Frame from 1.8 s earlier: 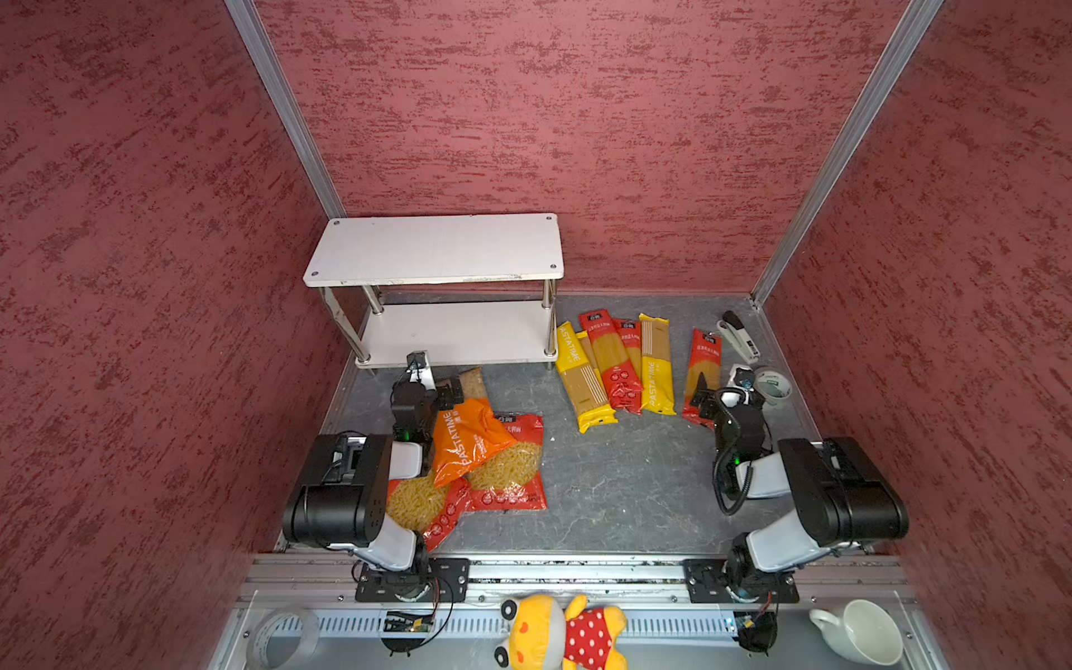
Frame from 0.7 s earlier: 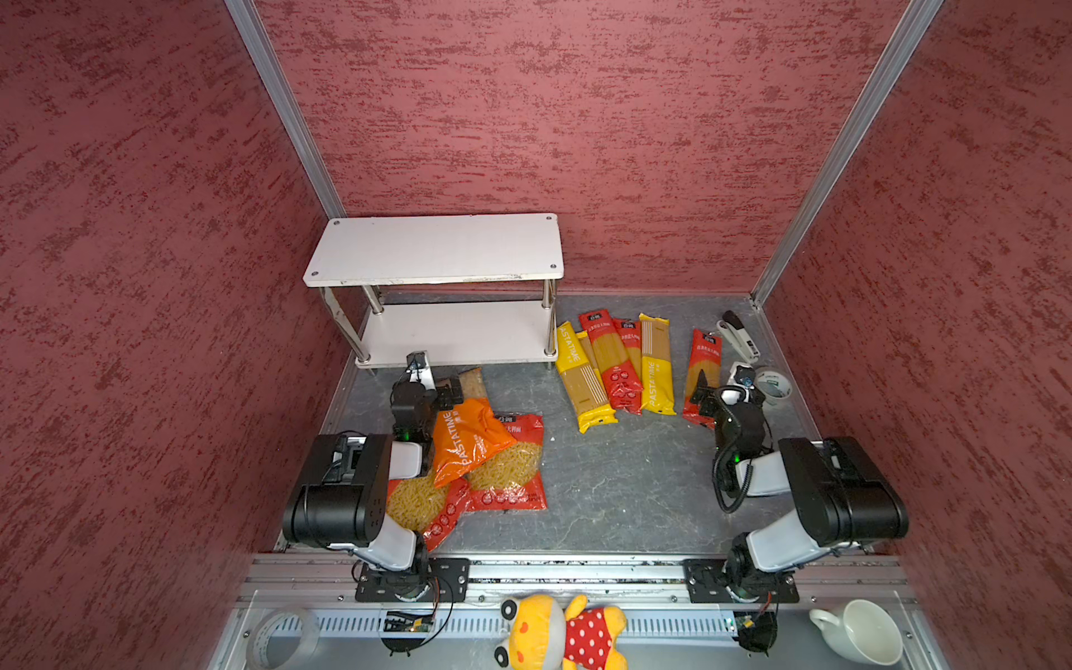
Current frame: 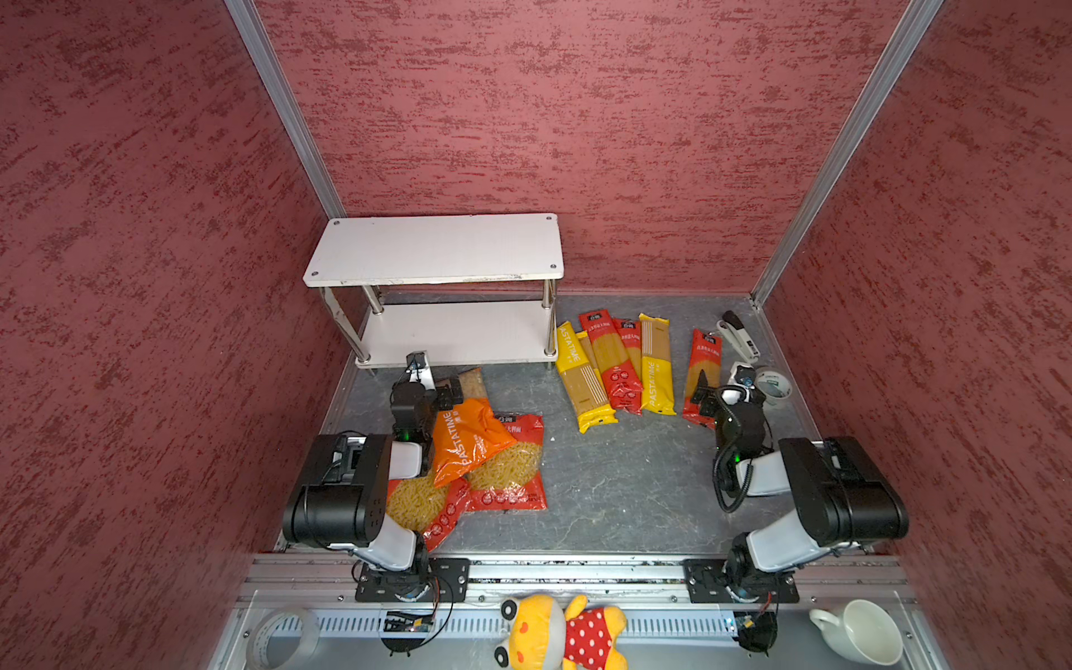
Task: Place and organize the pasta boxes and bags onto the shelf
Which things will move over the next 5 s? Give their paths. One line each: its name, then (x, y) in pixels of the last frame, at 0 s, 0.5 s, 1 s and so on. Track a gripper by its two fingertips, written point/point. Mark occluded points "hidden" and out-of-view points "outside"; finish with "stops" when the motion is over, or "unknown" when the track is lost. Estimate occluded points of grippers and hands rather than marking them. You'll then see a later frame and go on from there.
yellow spaghetti bag: (585, 379) (585, 379) (585, 379) (585, 379) (585, 379) (585, 379) (585, 387) (579, 410) (573, 430) (577, 431) (593, 419)
robot's left gripper: (416, 374)/(455, 370) (416, 373)/(455, 370) (421, 352)/(465, 349) (407, 376)/(440, 355) (497, 403)/(531, 395) (541, 423)/(568, 415) (548, 420)/(570, 412) (554, 429)/(571, 420) (557, 436)/(569, 431) (562, 436)/(567, 434) (541, 395)/(555, 391)
robot's right gripper: (704, 372)/(745, 380) (704, 372)/(745, 380) (721, 312)/(762, 329) (689, 348)/(716, 365) (619, 387)/(633, 394) (601, 398)/(610, 404) (601, 408)/(601, 408) (606, 448)/(617, 454) (587, 430)/(599, 435) (574, 434)/(578, 436) (597, 423)/(600, 424)

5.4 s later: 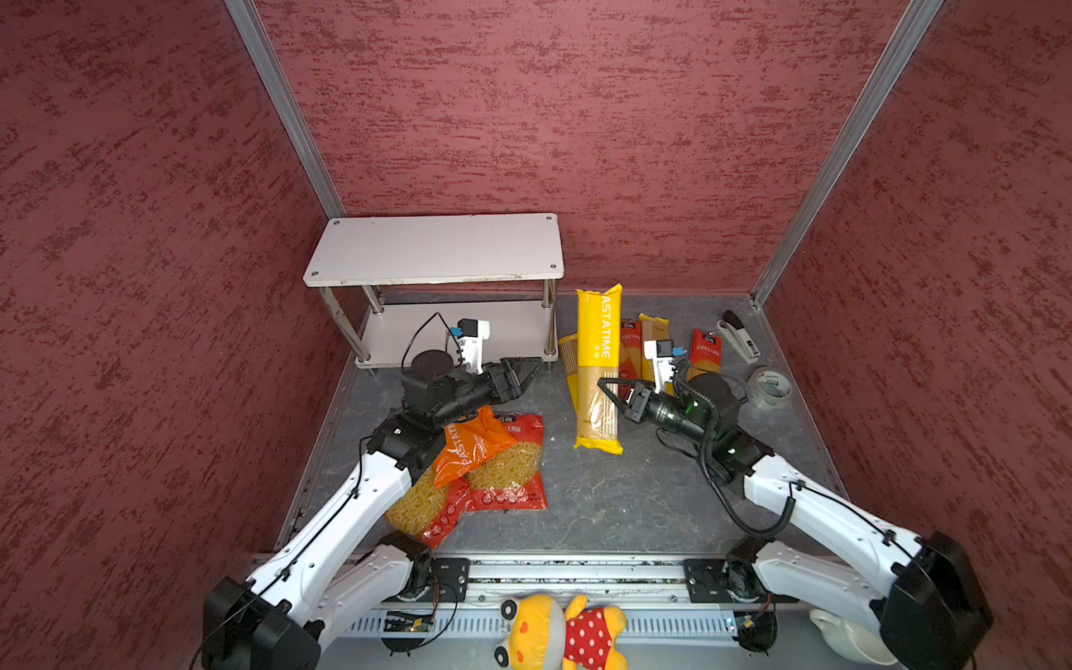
yellow spaghetti bag: (598, 368) (559, 366) (540, 356) (528, 339) (519, 330) (502, 301) (486, 272) (477, 255) (477, 255) (447, 257) (376, 263)
robot's left gripper: (523, 366)/(542, 362) (545, 362)/(557, 360) (545, 352)/(550, 351) (522, 313)/(526, 312) (512, 312)/(519, 306) (472, 310)/(481, 292) (452, 339)/(455, 313) (483, 310)/(486, 285) (490, 296)/(491, 288) (437, 292)/(437, 286) (355, 304)/(354, 298)
robot's right gripper: (597, 383)/(599, 383) (552, 389)/(553, 388) (551, 384)/(552, 383) (549, 394)/(550, 391) (544, 388)/(544, 387) (516, 337)/(516, 337) (491, 288)/(491, 291) (487, 286)/(489, 299) (542, 311)/(544, 323) (546, 329)/(548, 341) (549, 341)/(552, 353)

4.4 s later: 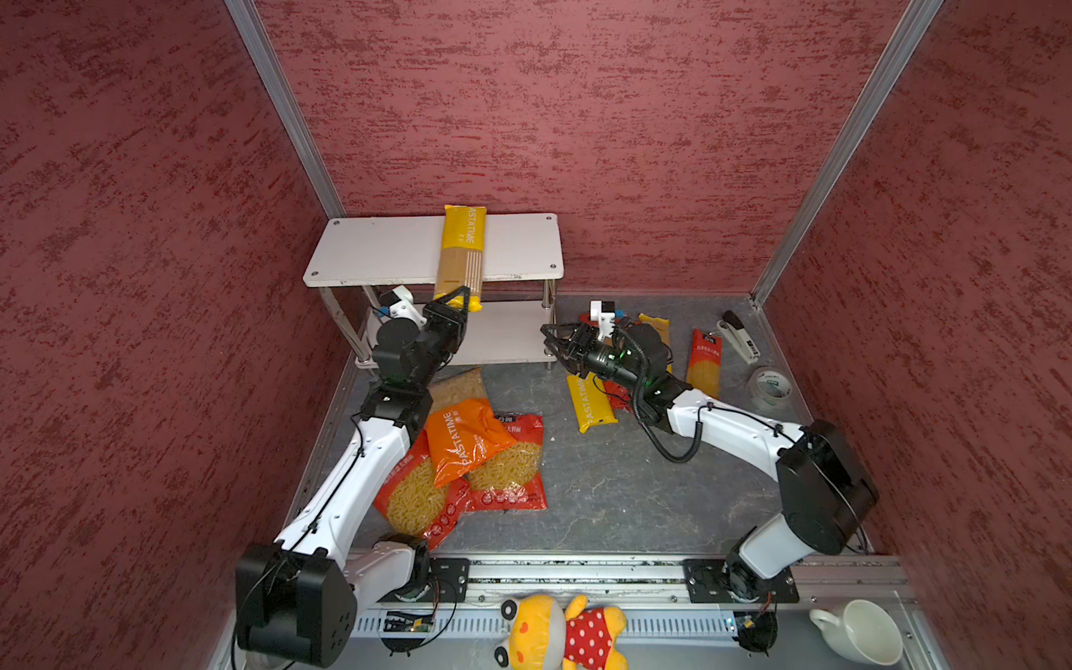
yellow spaghetti bag: (461, 256) (390, 262) (343, 261) (335, 255) stops
yellow spaghetti bag: (586, 380) (586, 380) (586, 380) (586, 380) (586, 380) (586, 380) (586, 380) (586, 380) (586, 380) (586, 385) (583, 419)
robot's left gripper: (463, 294)/(464, 288) (363, 302)/(361, 296) (335, 298)/(333, 292) (330, 290)/(329, 284) (332, 308)/(326, 283) (330, 335)/(341, 306) (483, 362)/(511, 354) (560, 418)/(591, 423) (570, 426)/(600, 429) (559, 427)/(588, 425) (544, 425)/(571, 418)
robot's right gripper: (544, 327)/(546, 339) (548, 340)/(552, 352) (552, 352)/(556, 364) (554, 352)/(558, 364) (554, 352)/(558, 364) (552, 357)/(556, 368) (571, 363)/(577, 374) (593, 396)/(603, 400) (605, 410)/(618, 413) (603, 420)/(604, 420) (601, 457)/(610, 460)

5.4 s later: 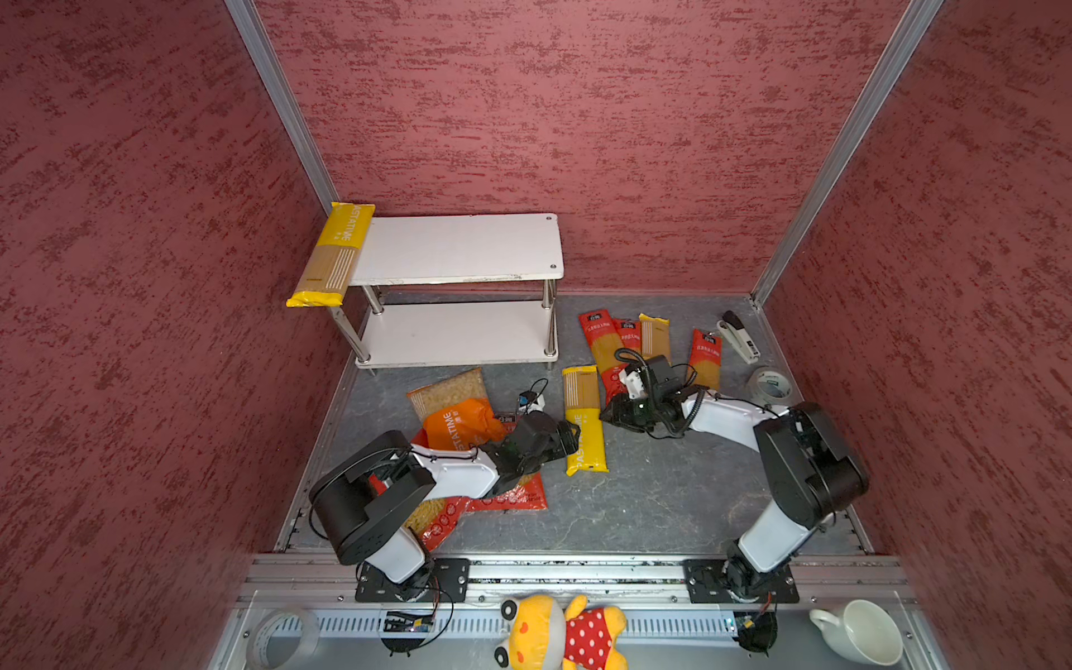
yellow spaghetti bag: (583, 419) (583, 419) (586, 421) (598, 419) (612, 380) (618, 337) (589, 346) (577, 354) (559, 364) (538, 383) (547, 415)
robot's left gripper: (552, 437)/(578, 429) (558, 439)/(580, 432) (558, 437)/(579, 430) (545, 418)/(567, 413) (550, 399)/(572, 406) (558, 406)/(579, 404) (556, 388)/(566, 384) (553, 378)/(556, 378) (536, 387)/(541, 387) (522, 393)/(530, 396) (527, 416)/(534, 422)
robot's right gripper: (600, 417)/(612, 421) (586, 411)/(597, 416) (590, 416)/(593, 417) (604, 418)/(606, 418) (615, 380)/(616, 380) (624, 339)/(625, 339) (597, 347)/(597, 348) (589, 350)/(589, 352) (607, 365)/(606, 371) (591, 347)/(600, 344) (565, 384)/(572, 367)

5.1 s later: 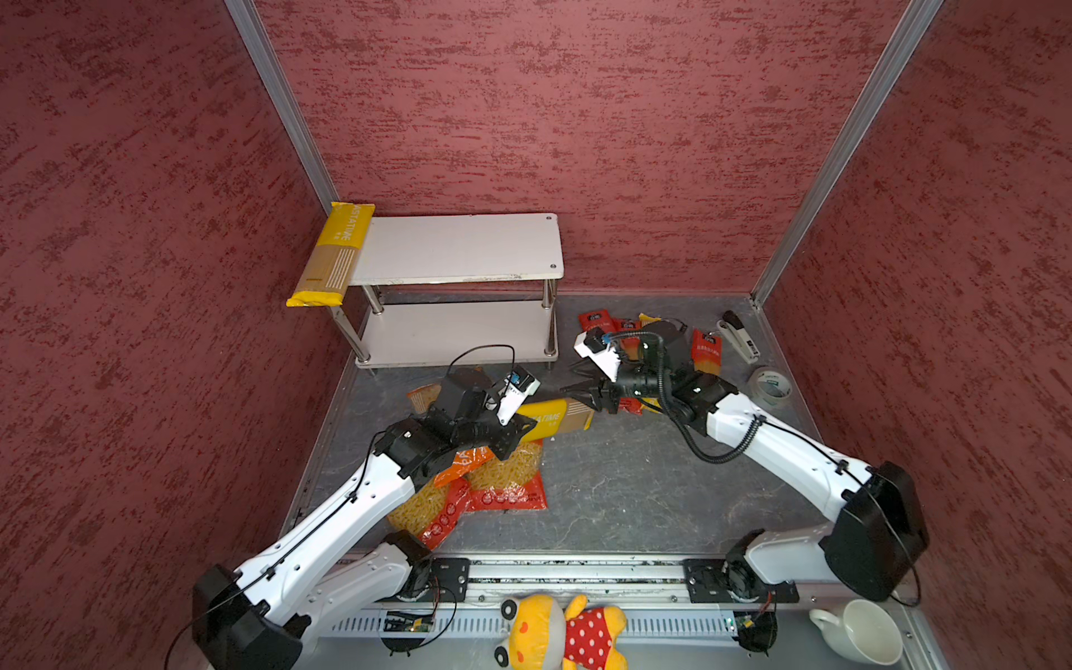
yellow spaghetti bag: (548, 419) (552, 428) (550, 427) (548, 420) (550, 397) (563, 326) (553, 293) (535, 311) (528, 308) (524, 307) (477, 290)
robot's left gripper: (529, 417)/(536, 424) (535, 423)/(541, 431) (536, 422)/(541, 430) (522, 374)/(541, 397) (501, 364)/(527, 386) (489, 380)/(512, 382) (505, 380)/(518, 378) (499, 365)/(505, 365) (497, 361)/(498, 361) (492, 358)/(493, 358) (456, 339)/(458, 338)
robot's right gripper: (561, 391)/(567, 372) (555, 428)/(556, 407) (554, 430)/(553, 417) (549, 421)/(549, 420) (558, 392)/(558, 391) (573, 318)/(574, 317) (561, 291)/(562, 291) (547, 300)/(547, 300) (542, 295)/(543, 296) (542, 298)/(545, 300) (554, 304)/(556, 304)

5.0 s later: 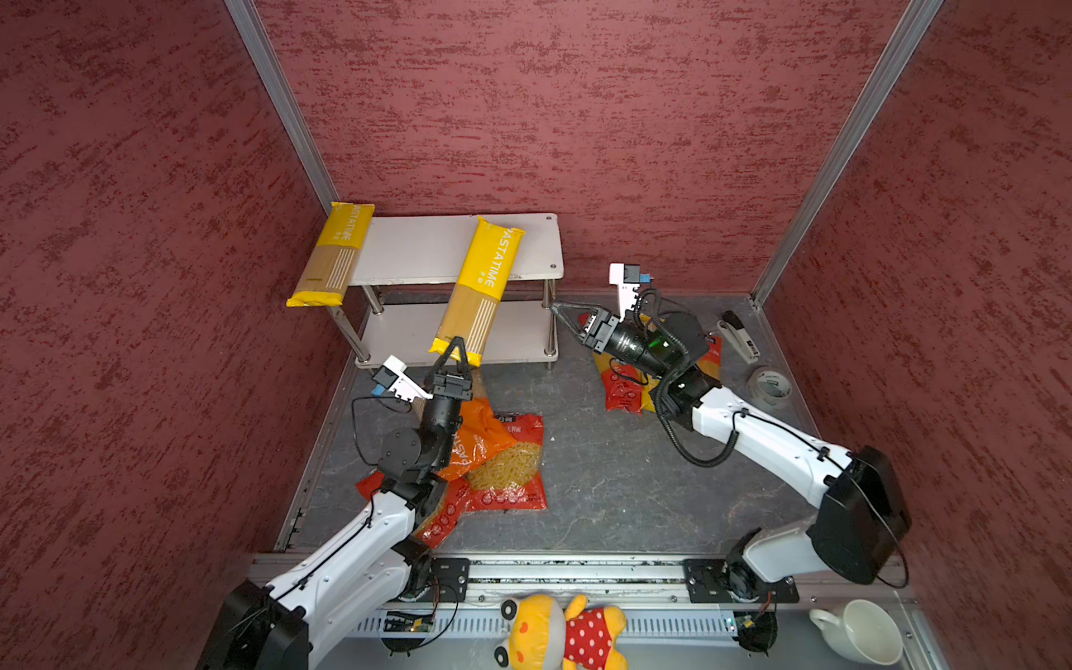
yellow spaghetti bag: (477, 290) (393, 253) (375, 268) (377, 258) stops
robot's left gripper: (456, 339)/(458, 338) (378, 299)/(380, 294) (361, 304)/(362, 297) (363, 291)/(362, 284) (365, 297)/(364, 275) (368, 303)/(368, 294) (367, 294)/(366, 289) (366, 303)/(366, 279) (402, 348)/(407, 325) (476, 405)/(493, 386) (532, 418)/(557, 408)
robot's right gripper: (554, 304)/(556, 304) (560, 323)/(563, 323) (564, 329)/(566, 330) (565, 331)/(567, 332) (566, 332)/(568, 333) (567, 333)/(568, 334) (567, 333)/(568, 334) (567, 333)/(568, 334) (562, 337)/(564, 339) (563, 341)/(567, 344) (622, 364)/(631, 370)

